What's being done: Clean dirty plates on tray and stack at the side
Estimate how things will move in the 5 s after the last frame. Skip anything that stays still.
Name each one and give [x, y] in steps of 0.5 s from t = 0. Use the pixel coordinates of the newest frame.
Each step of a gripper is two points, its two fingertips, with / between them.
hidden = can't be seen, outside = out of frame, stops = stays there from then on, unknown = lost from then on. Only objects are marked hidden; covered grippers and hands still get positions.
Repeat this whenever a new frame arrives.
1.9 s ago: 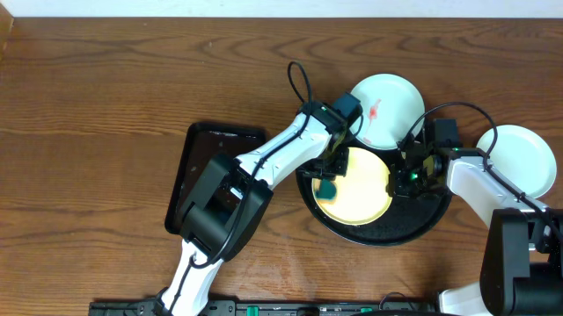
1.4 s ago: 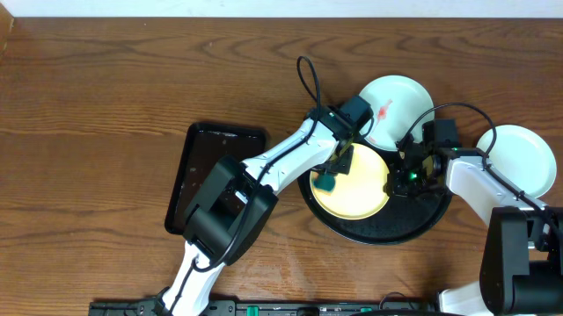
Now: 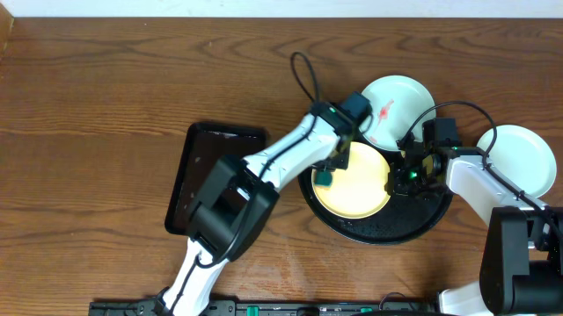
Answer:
yellow plate: [351, 180] [352, 175] [353, 183] [351, 184] [352, 184] [361, 176] [369, 168] [377, 167] [369, 165] [357, 155] [346, 166]
pale green plate: [397, 113] [406, 118] [406, 117] [408, 118] [409, 118] [407, 117] stops
green and yellow sponge: [326, 171] [339, 160] [364, 182] [345, 177] [322, 173] [280, 169] [239, 165] [241, 175] stops
robot's left gripper: [318, 161]/[320, 161] [344, 151]/[346, 151] [368, 176]/[370, 177] [331, 172]/[333, 173] [318, 156]/[320, 157] [266, 134]/[269, 134] [228, 147]/[231, 147] [228, 157]/[241, 157] [220, 149]/[239, 148] [201, 145]/[242, 142] [201, 145]/[242, 143]
robot's right gripper: [389, 188]/[389, 188] [388, 187]/[388, 187] [389, 188]/[389, 188] [389, 188]/[389, 188] [388, 189]/[388, 189] [388, 183]/[388, 183] [407, 168]/[407, 168] [418, 163]/[418, 163] [408, 163]/[408, 163] [392, 150]/[392, 150] [371, 157]/[371, 157]

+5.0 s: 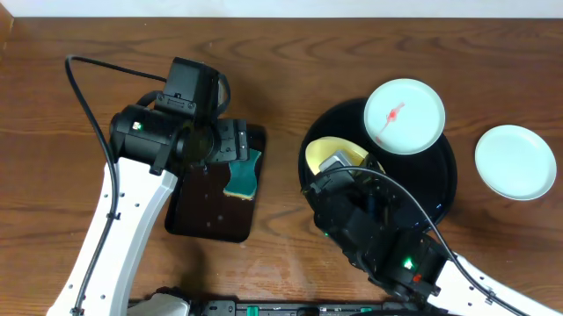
yellow plate: [345, 167] [347, 165] [362, 149] [471, 132] [494, 147] [515, 161] stops
pale green plate: [405, 116] [405, 116] [405, 116] [405, 116] [405, 116] [405, 116] [404, 116] [400, 123] [375, 164] [371, 172] [371, 172]
robot's right gripper: [370, 157]/[370, 157] [371, 157]/[371, 157] [404, 145]/[404, 145] [522, 153]/[522, 153] [554, 190]/[556, 194] [460, 109]/[478, 117] [438, 112]/[454, 114] [439, 126]/[439, 126] [414, 167]/[414, 167] [404, 166]/[418, 166] [395, 162]/[405, 162]

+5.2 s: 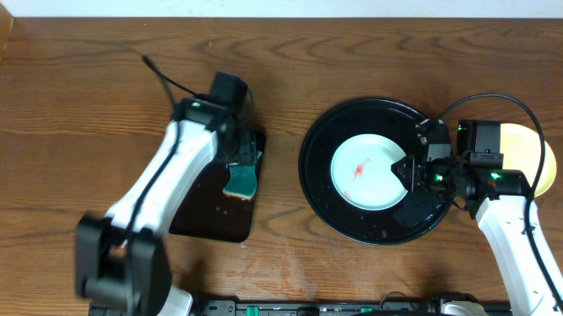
green and yellow sponge: [242, 174] [241, 175] [240, 177] [240, 180] [236, 182] [229, 182] [228, 182] [229, 181] [241, 170] [311, 146] [354, 165]
robot's left gripper: [217, 161]/[247, 159] [238, 171]/[240, 171] [216, 167]/[239, 165] [239, 172]/[243, 172] [220, 168]/[239, 166] [224, 176]/[232, 176] [217, 172]/[236, 171] [228, 173]/[230, 173] [228, 152]/[230, 152] [313, 136]/[315, 136] [361, 159]/[363, 159]
robot's right gripper: [393, 167]/[403, 167] [394, 168]/[402, 168] [394, 170]/[402, 170] [394, 171]/[402, 171] [394, 172]/[402, 172] [401, 174]/[413, 175] [401, 170]/[413, 171] [401, 170]/[416, 172] [409, 169]/[422, 172] [401, 174]/[405, 175] [391, 184]/[391, 184]

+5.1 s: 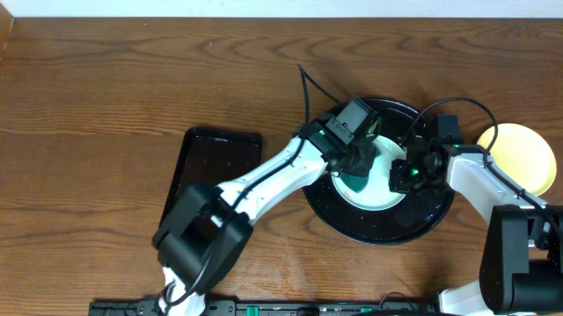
pale green plate: [371, 172] [375, 173] [377, 175] [374, 177] [367, 179] [360, 182] [357, 183] [356, 182] [356, 183] [354, 187] [353, 187]
green and yellow sponge: [360, 169] [358, 175] [357, 178] [355, 179] [353, 180] [351, 181] [334, 179] [340, 177] [366, 186] [336, 185] [307, 173]
robot's left gripper: [361, 161]/[363, 162] [356, 166]/[358, 167] [355, 167]/[357, 168] [353, 170]/[355, 170] [352, 172]/[353, 172] [360, 172]/[361, 172] [326, 171]/[327, 172] [347, 169]/[349, 169] [371, 182]/[372, 182] [331, 176]/[333, 176] [319, 163]/[321, 163]
robot's right gripper: [392, 184]/[392, 184] [401, 174]/[411, 178] [403, 174]/[412, 177] [422, 172]/[432, 176] [402, 182]/[402, 182] [396, 183]/[396, 183] [393, 184]/[393, 184] [392, 186]/[392, 186] stops

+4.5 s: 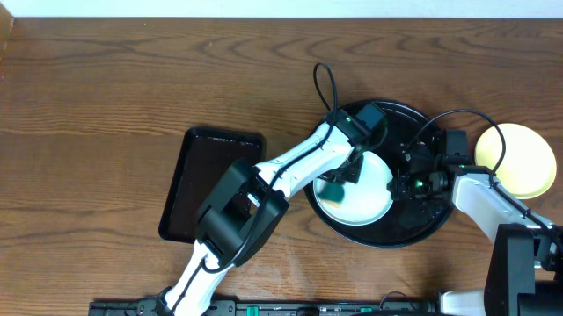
pale green plate: [354, 187] [353, 187] [352, 187] [352, 187] [354, 185] [370, 177] [377, 169] [373, 162] [369, 156] stops
green and yellow sponge: [336, 185] [307, 173] [266, 157] [231, 164] [222, 170] stops
robot's left gripper: [331, 176]/[333, 176] [319, 163]/[321, 163] [264, 141]/[266, 142] [220, 161]/[223, 160] [198, 154]/[227, 151] [174, 142]/[216, 134] stops
robot's right gripper: [390, 187]/[390, 187] [388, 187]/[388, 187] [389, 185]/[389, 185] [388, 185]/[390, 185] [390, 184]/[390, 184] [406, 174]/[406, 174] [431, 157]/[431, 157] [409, 150]/[409, 150] [401, 152]/[401, 152] stops

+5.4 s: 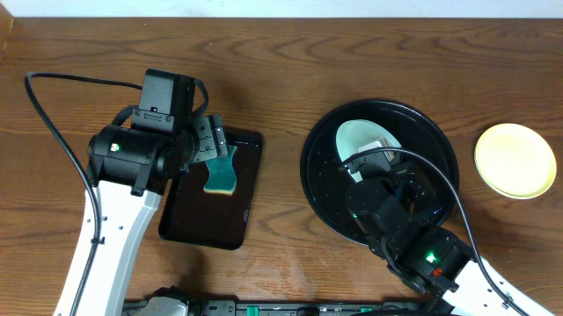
pale green plate: [369, 154] [383, 149] [396, 145] [468, 147] [515, 155] stops
robot's right gripper: [401, 151]/[401, 151] [400, 151]/[400, 151] [417, 146]/[417, 146] [519, 169]/[519, 169] [543, 185]/[545, 192] [451, 118]/[464, 126] [370, 159]/[404, 152] [396, 169]/[444, 153] [402, 183]/[450, 174] [399, 185]/[446, 176] [399, 185]/[446, 176]

